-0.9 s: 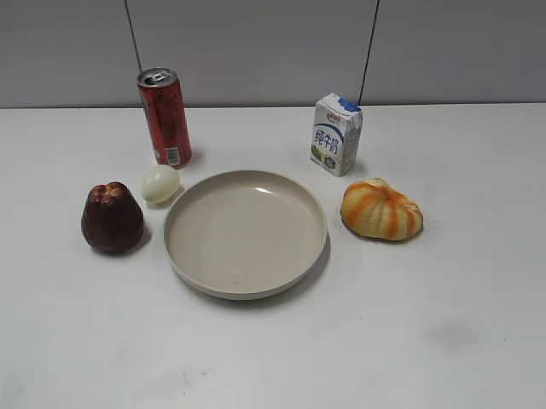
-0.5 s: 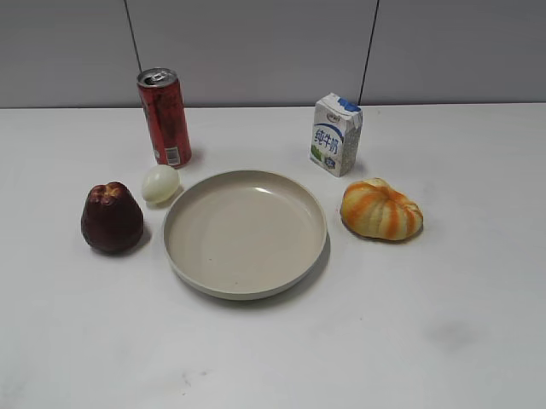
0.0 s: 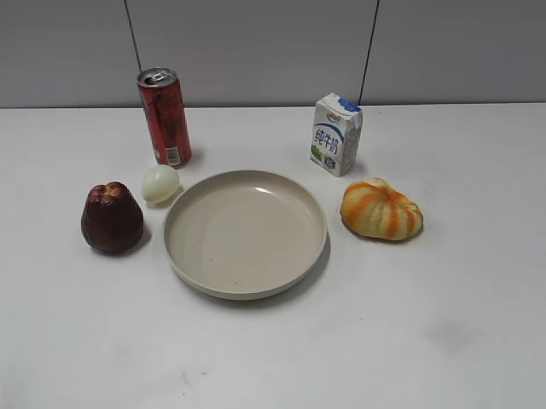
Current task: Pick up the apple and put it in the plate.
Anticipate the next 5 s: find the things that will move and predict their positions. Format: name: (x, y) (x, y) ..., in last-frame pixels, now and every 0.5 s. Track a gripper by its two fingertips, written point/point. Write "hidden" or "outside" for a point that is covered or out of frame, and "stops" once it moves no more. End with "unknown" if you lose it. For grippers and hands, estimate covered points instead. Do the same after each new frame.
dark red apple: (113, 218) (113, 218) (113, 218) (111, 219) (109, 221) (151, 128) (206, 189) (232, 221) stops
robot's left gripper: outside outside (46, 121)/(99, 131) (90, 192)/(135, 207) (95, 201)/(132, 213) (128, 109)/(168, 117) (223, 169)/(260, 183) (215, 202)/(256, 220) (137, 77)/(188, 102) outside outside

